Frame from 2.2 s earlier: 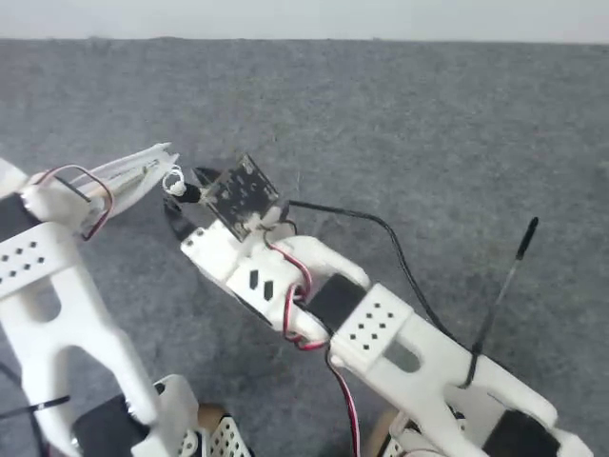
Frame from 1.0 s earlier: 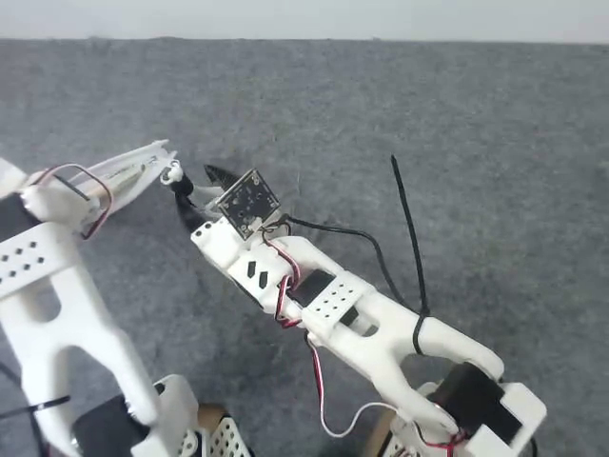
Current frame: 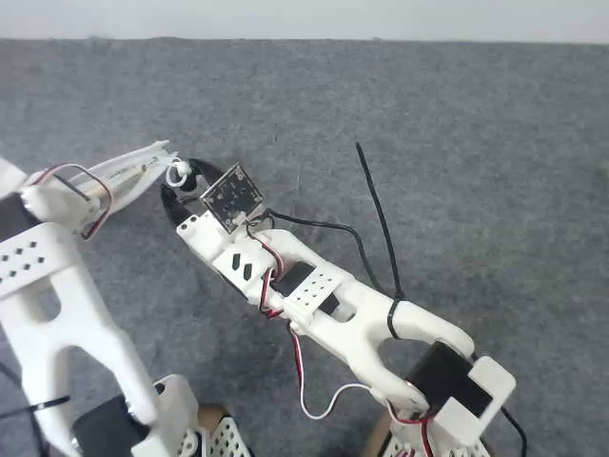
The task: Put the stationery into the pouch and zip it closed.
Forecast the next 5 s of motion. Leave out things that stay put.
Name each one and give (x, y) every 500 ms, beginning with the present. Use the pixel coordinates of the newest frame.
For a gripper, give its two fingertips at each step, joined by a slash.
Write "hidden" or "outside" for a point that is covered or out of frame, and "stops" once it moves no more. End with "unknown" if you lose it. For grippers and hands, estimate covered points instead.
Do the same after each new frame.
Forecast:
translucent mesh zipper pouch: (114, 184) (114, 184) (125, 187) (144, 192) (216, 195) (271, 228) (288, 226) (296, 215) stops
left gripper: (107, 192)/(110, 199) (107, 192)/(110, 199) (115, 187)/(118, 194) (129, 179)/(131, 185) (233, 176)/(234, 181) (287, 186)/(289, 191) (283, 217)/(286, 220) (271, 220)/(291, 264) (267, 213)/(305, 286) (280, 215)/(316, 264) (289, 221)/(307, 242)
right gripper: (161, 184)/(187, 159) (164, 182)/(183, 165) (175, 209)/(188, 198) (193, 256)/(201, 248) (230, 290)/(236, 282) (256, 281)/(263, 272) (282, 247)/(293, 236) (304, 219)/(317, 208) (317, 205)/(331, 193) stops

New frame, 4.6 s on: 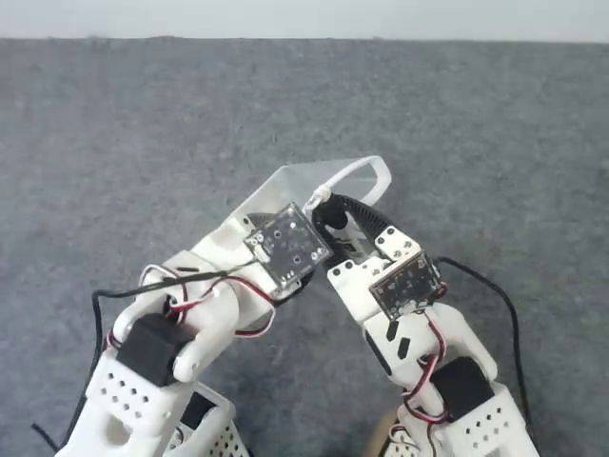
translucent mesh zipper pouch: (299, 212) (299, 211) (295, 213) (296, 213) (297, 210) (296, 208) (290, 208) (282, 208) (269, 201) (241, 186) (159, 181)
left gripper: (283, 216)/(318, 260) (291, 222)/(304, 238) (286, 228)/(295, 235) (285, 230)/(294, 237) (283, 229)/(293, 236) (276, 226)/(287, 234) (264, 224)/(276, 231) (250, 221)/(263, 228) (237, 219)/(252, 223) (196, 196)/(218, 198) (140, 180)/(157, 178)
right gripper: (314, 206)/(329, 194) (313, 205)/(329, 193) (321, 199)/(336, 188) (342, 185)/(357, 174) (369, 167)/(383, 158) (388, 155)/(402, 147) (395, 149)/(409, 141) (398, 145)/(413, 137) (382, 159)/(405, 154) (372, 169)/(426, 151) (377, 161)/(426, 152)

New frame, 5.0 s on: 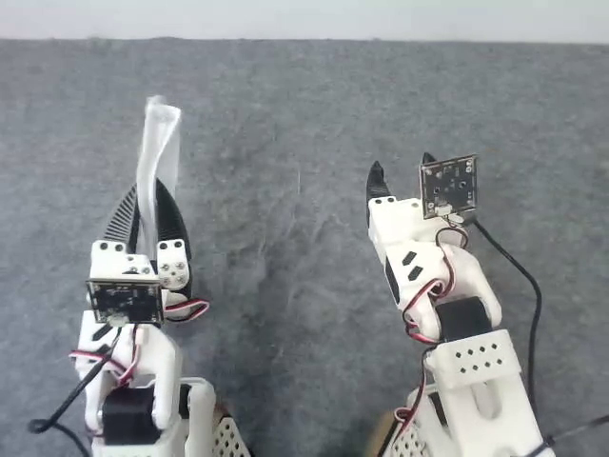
translucent mesh zipper pouch: (159, 181) (192, 186) (221, 220) (250, 254) (279, 288) stops
left gripper: (140, 180)/(157, 178) (181, 179)/(200, 181) (187, 186)/(225, 191) (193, 194)/(250, 202) (200, 201)/(275, 212) (198, 199)/(249, 206) (197, 197)/(223, 200) (196, 198)/(201, 198) (193, 213)/(198, 213) (190, 228)/(195, 227) (202, 247)/(207, 245)
right gripper: (377, 161)/(426, 152) (377, 161)/(426, 152) (377, 161)/(426, 152) (377, 161)/(426, 152) (377, 161)/(426, 152) (396, 176)/(430, 171) (415, 191)/(434, 189) (429, 211)/(436, 211) (425, 249)/(431, 248) (420, 286)/(427, 285) (416, 300)/(422, 299)

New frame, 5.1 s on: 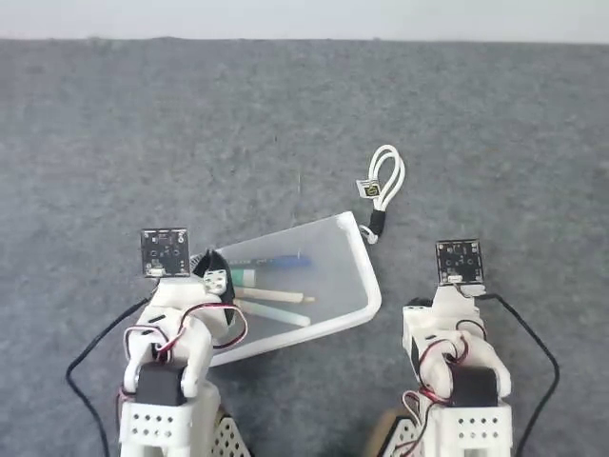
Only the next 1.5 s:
left gripper: (207, 251)/(211, 249) (207, 266)/(211, 265) (208, 283)/(213, 282) (208, 283)/(213, 282)

